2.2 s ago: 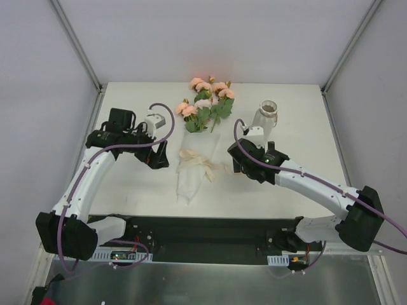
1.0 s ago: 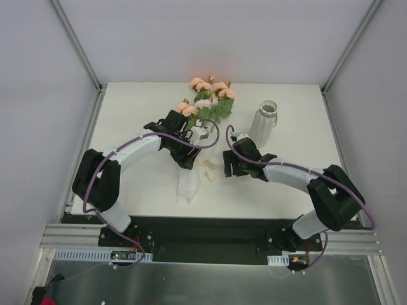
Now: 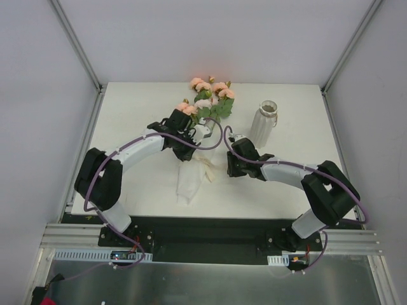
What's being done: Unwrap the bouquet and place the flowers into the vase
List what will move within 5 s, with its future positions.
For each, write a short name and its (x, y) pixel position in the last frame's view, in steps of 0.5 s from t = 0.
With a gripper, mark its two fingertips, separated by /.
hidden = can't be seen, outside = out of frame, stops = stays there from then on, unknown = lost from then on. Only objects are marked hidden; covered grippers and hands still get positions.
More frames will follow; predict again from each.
cream ribbon: (202, 163) (202, 156) (208, 157) (206, 162) (204, 168) (211, 169) stops
translucent white wrapping paper: (195, 163) (195, 163) (195, 163) (195, 163) (195, 163) (196, 163) (196, 163) (197, 163) (197, 163) (200, 160) (201, 156)
robot's left gripper: (190, 159)/(190, 159) (169, 140)/(169, 140) (123, 135)/(124, 135) (104, 131)/(128, 134) (155, 137)/(171, 144) (133, 142)/(152, 142) (130, 146)/(149, 146) (130, 145)/(149, 145) (129, 145)/(149, 145) (129, 143)/(148, 144) (129, 142)/(148, 142)
robot's right gripper: (228, 172)/(232, 172) (245, 158)/(245, 158) (296, 156)/(296, 156) (300, 155)/(322, 168) (235, 158)/(258, 152) (179, 190)/(190, 169) (181, 197)/(188, 177) (182, 194)/(187, 176) (182, 185)/(185, 173) (180, 163)/(190, 156) (190, 159)/(211, 151)

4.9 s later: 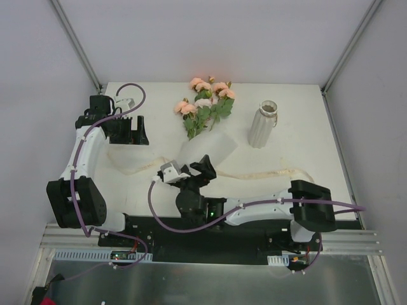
cream ribbon: (213, 170) (213, 176) (213, 179) stops
translucent white wrapping paper: (203, 157) (198, 157) (209, 169) (219, 181) stops
long peach rose stem with broad leaves: (212, 126) (213, 126) (213, 126) (213, 126) (213, 126) (212, 126) (209, 125) (209, 125) (211, 125) (212, 125) (215, 113)
robot's left gripper: (129, 142)/(148, 142) (130, 139)/(149, 140) (153, 139)/(170, 144) (163, 141)/(178, 149) (159, 144)/(174, 150) (151, 154)/(166, 161) (147, 156)/(163, 164) (146, 156)/(161, 164) (145, 156)/(160, 164) (144, 154)/(159, 163) (142, 152)/(158, 161)
robot's right gripper: (187, 163)/(206, 155) (196, 167)/(223, 158) (200, 171)/(228, 162) (235, 119)/(263, 117) (216, 144)/(234, 141) (210, 144)/(224, 145) (207, 140)/(218, 142) (210, 139)/(221, 142) (205, 134)/(215, 137) (209, 138)/(212, 138) (216, 133)/(216, 133)

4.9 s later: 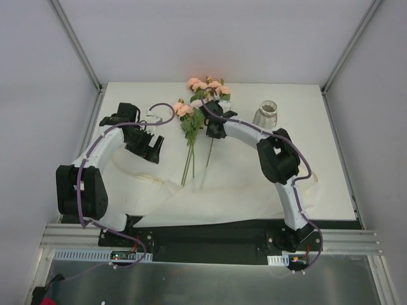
long peach rose stem with broad leaves: (214, 118) (232, 72) (256, 43) (272, 39) (288, 35) (288, 47) (287, 60) stops
pale pink rose stem: (196, 132) (196, 132) (196, 132) (196, 132) (196, 132) (196, 132) (196, 132) (196, 132) (196, 132) (195, 127) (194, 107)
robot's left gripper: (142, 153)/(158, 162) (136, 150)/(153, 158) (136, 150)/(153, 158) (136, 151)/(153, 158) (136, 150)/(153, 158) (135, 149)/(153, 157) stops
robot's right gripper: (214, 135)/(214, 135) (218, 84)/(219, 84) (274, 47)/(275, 47) (292, 37)/(293, 37) (283, 59)/(284, 59) (269, 80)/(279, 80) (205, 115)/(221, 110) (192, 138)/(203, 136) (192, 141)/(200, 141) (196, 140)/(197, 140) (196, 124)/(197, 124)

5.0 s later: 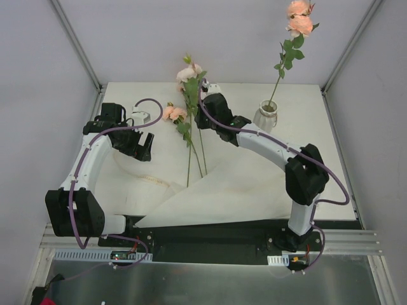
pale pink rose stem: (194, 105) (223, 73) (260, 51) (272, 56) (266, 82) (264, 84) stops
short orange-peach rose stem: (184, 133) (184, 133) (184, 133) (184, 133) (184, 133) (184, 133) (184, 133) (184, 132) (184, 132) (183, 132) (180, 98)
robot's left gripper: (132, 150)/(150, 159) (129, 150)/(148, 157) (130, 149)/(149, 154) (130, 147)/(149, 152) (130, 147)/(149, 152) (130, 146)/(148, 152) stops
robot's right gripper: (196, 119)/(197, 118) (220, 47)/(221, 47) (272, 40)/(274, 40) (271, 59)/(273, 59) (246, 81)/(273, 77) (190, 115)/(210, 104) (190, 151)/(202, 144) (195, 151)/(204, 145) (193, 150)/(202, 144) (195, 146)/(195, 146) (191, 113)/(191, 113)

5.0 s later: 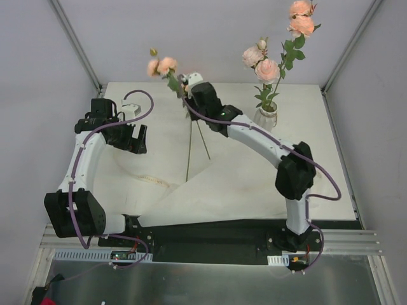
short orange-peach rose stem: (180, 95) (243, 35) (295, 37) (312, 43) (298, 50) (277, 68) (264, 93) stops
robot's right gripper: (191, 108)/(191, 108) (251, 43)/(252, 42) (297, 50)/(298, 50) (310, 58)/(310, 58) (300, 63)/(300, 63) (263, 78)/(282, 79) (250, 92)/(280, 92) (184, 127)/(205, 115) (190, 135)/(209, 128) (186, 142)/(203, 137) (190, 142)/(203, 139)

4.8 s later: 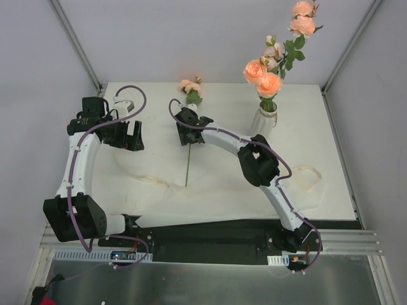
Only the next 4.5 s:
long peach rose stem with bud: (190, 121) (193, 121) (192, 118) (194, 58) (202, 79) (216, 158) (214, 168) (214, 167) (217, 130) (224, 65)
robot's right gripper: (188, 141)/(202, 138) (195, 142)/(202, 140) (199, 139)/(200, 139) (197, 69)/(197, 69) (214, 99)/(215, 98) (226, 165)/(226, 165) (211, 176)/(222, 170) (213, 169)/(221, 165) (212, 162)/(213, 162) (202, 86)/(202, 86)

